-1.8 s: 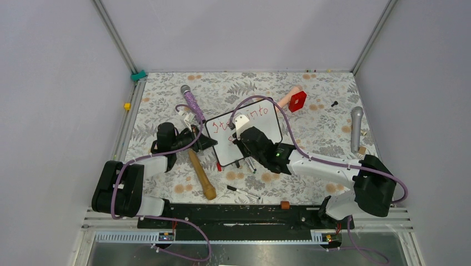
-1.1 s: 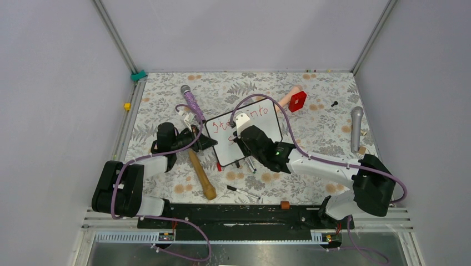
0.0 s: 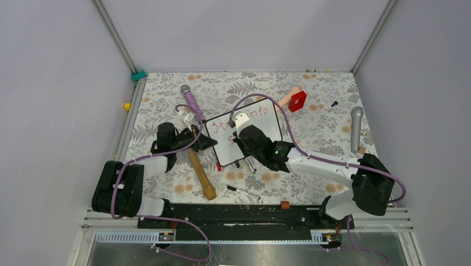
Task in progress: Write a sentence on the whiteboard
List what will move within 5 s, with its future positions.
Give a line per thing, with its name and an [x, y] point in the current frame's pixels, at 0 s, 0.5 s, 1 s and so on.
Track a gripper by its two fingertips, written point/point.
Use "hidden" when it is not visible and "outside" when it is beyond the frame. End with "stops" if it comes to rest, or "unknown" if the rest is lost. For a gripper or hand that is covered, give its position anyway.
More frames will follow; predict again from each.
red marker: [235, 140] [237, 141] [238, 141] [238, 139] [237, 137] [237, 136] [238, 137] [239, 137] [243, 135] [247, 132] [247, 133]
robot's right gripper: [241, 141]/[242, 140] [242, 142]/[243, 142] [244, 143]/[245, 142] [245, 141]/[246, 140] [244, 138]/[245, 137] [243, 136]/[244, 136] [244, 138]/[245, 137] [245, 140]/[246, 139] [248, 138]/[249, 137] [251, 132]/[252, 131] [252, 137]/[253, 137]

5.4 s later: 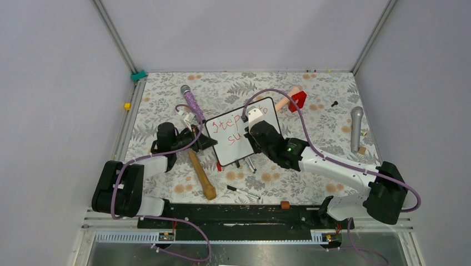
red marker: [247, 134] [247, 133] [243, 131] [240, 130] [239, 129] [238, 130] [237, 131] [238, 132] [239, 132] [242, 129] [244, 126]

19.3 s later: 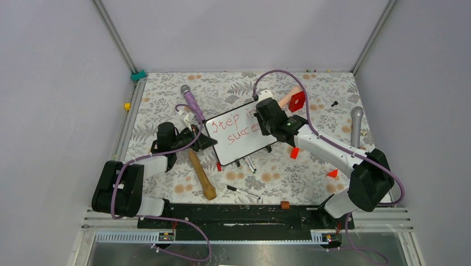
red marker: [258, 115] [258, 116] [258, 117] [258, 119] [263, 120] [273, 123] [280, 130] [284, 135] stops
robot's left gripper: [216, 141]/[216, 141] [216, 141]/[216, 141] [216, 141]/[216, 141] [216, 141]/[216, 141] [216, 141]/[216, 141] [206, 140]/[217, 142] [198, 140]/[210, 142] [180, 151]/[188, 142] [191, 155]/[196, 148] [206, 161]/[211, 156] [214, 162]/[219, 158]
robot's right gripper: [265, 125]/[266, 124] [266, 126]/[267, 126] [267, 126]/[268, 126] [267, 131]/[268, 130] [267, 130]/[268, 129] [274, 131]/[275, 131] [279, 132]/[280, 132] [282, 134]/[283, 134] stops

